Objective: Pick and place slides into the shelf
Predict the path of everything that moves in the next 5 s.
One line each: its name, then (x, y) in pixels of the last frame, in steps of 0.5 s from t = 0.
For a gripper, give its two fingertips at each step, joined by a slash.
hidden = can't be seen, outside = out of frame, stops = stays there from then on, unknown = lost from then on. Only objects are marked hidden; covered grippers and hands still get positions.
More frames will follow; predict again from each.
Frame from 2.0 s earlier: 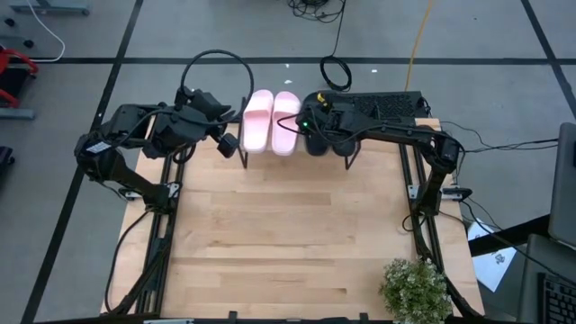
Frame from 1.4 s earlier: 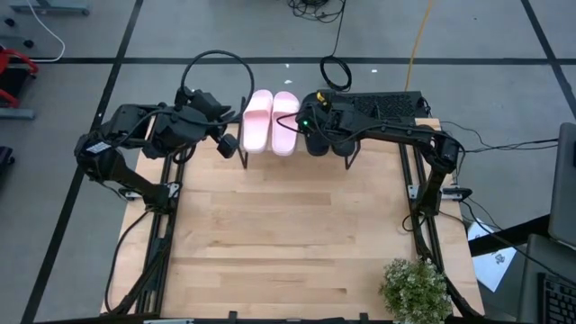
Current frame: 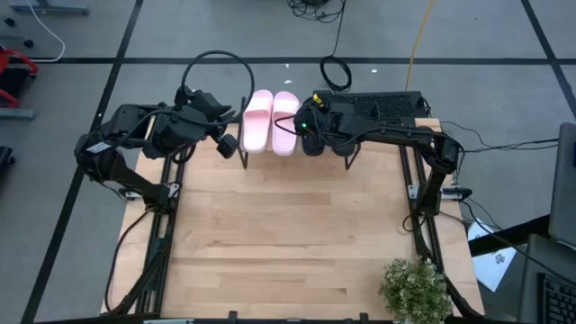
robot's left gripper: (231, 108)/(235, 111) (232, 109)/(236, 113) (232, 109)/(236, 113) (232, 109)/(236, 113) (232, 109)/(235, 113) (215, 111)/(218, 115) (200, 150)/(201, 154) (201, 177)/(201, 181) (200, 185)/(199, 188) (207, 190)/(207, 193) (216, 200)/(216, 204)
robot's right gripper: (314, 113)/(315, 105) (318, 112)/(318, 104) (316, 115)/(317, 107) (316, 120)/(316, 111) (314, 124)/(314, 116) (330, 129)/(336, 120) (372, 152)/(377, 143) (366, 190)/(365, 182) (372, 201)/(369, 194) (376, 206)/(372, 198) (374, 214)/(370, 206)

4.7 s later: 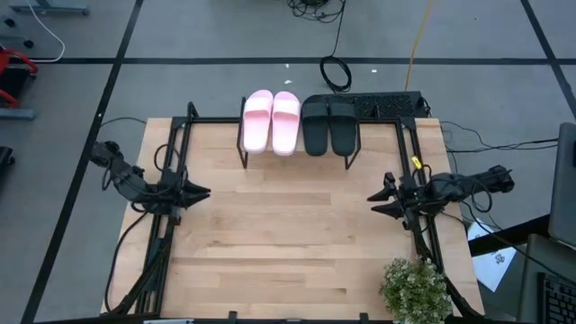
robot's left gripper: (210, 192)/(210, 196) (217, 206)/(216, 210) (221, 208)/(220, 212) (226, 192)/(226, 195) (229, 188)/(230, 191) (230, 182)/(230, 186) stops
robot's right gripper: (373, 208)/(370, 200) (374, 215)/(369, 207) (367, 207)/(365, 199) (362, 187)/(362, 179) (358, 184)/(359, 177) (357, 183)/(358, 176) (358, 180)/(358, 173) (358, 180)/(358, 173) (363, 176)/(364, 169) stops

